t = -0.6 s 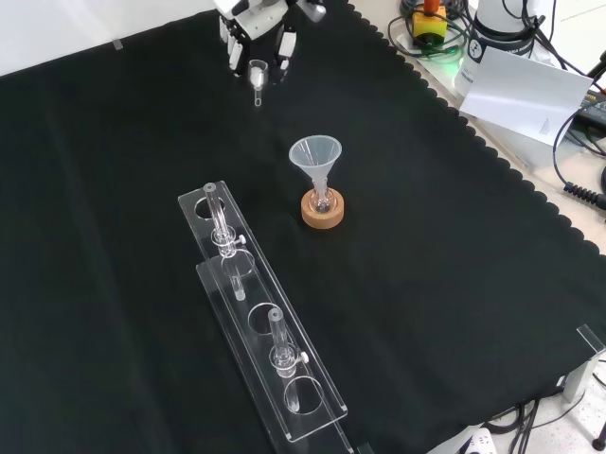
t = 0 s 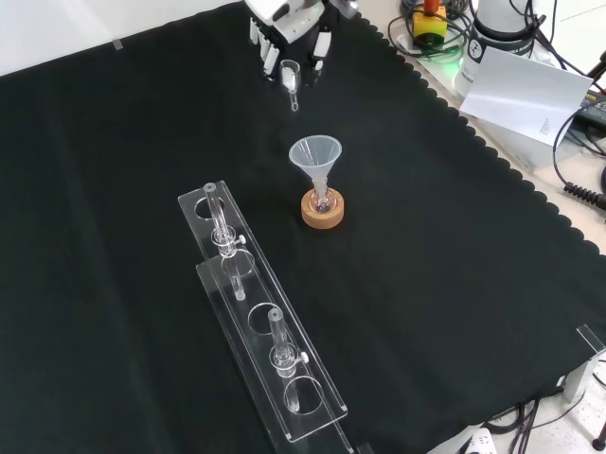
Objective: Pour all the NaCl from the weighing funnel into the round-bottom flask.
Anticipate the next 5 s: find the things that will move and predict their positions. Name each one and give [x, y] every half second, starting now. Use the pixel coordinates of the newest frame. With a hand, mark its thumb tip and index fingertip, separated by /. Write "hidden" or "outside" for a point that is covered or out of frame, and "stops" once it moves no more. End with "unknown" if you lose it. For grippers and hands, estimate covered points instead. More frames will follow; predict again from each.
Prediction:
glass weighing funnel: [291, 79] [295, 92] [299, 105] [305, 116] [308, 121] [311, 124] [313, 125] [315, 126] [316, 128] stops
white five-fingered robot hand: [312, 79]/[272, 77] [317, 90]/[276, 90] [321, 100]/[281, 104] [325, 110]/[287, 117] [327, 113]/[290, 123] [328, 115]/[293, 126] [329, 116]/[295, 128] [329, 118]/[297, 131] [329, 120]/[298, 132] stops

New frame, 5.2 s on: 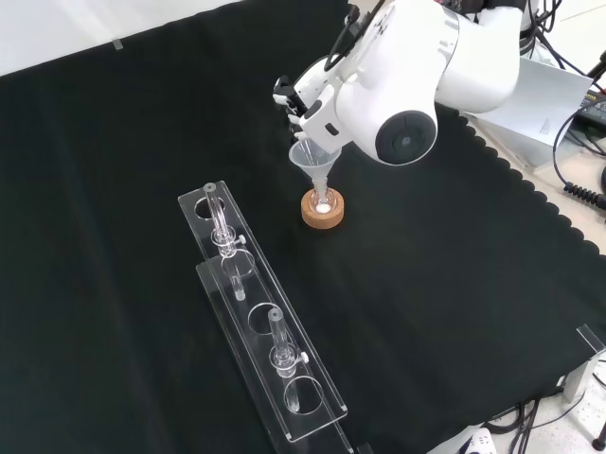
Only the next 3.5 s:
glass weighing funnel: [318, 132] [319, 135] [320, 137] [320, 137] [317, 128] [301, 106] [277, 77] [261, 50]
white five-fingered robot hand: [329, 125]/[299, 138] [329, 127]/[300, 141] [329, 128]/[301, 142] [329, 129]/[301, 142] [327, 120]/[298, 134] [315, 97]/[283, 108] [298, 69]/[260, 73] [285, 47]/[241, 49]

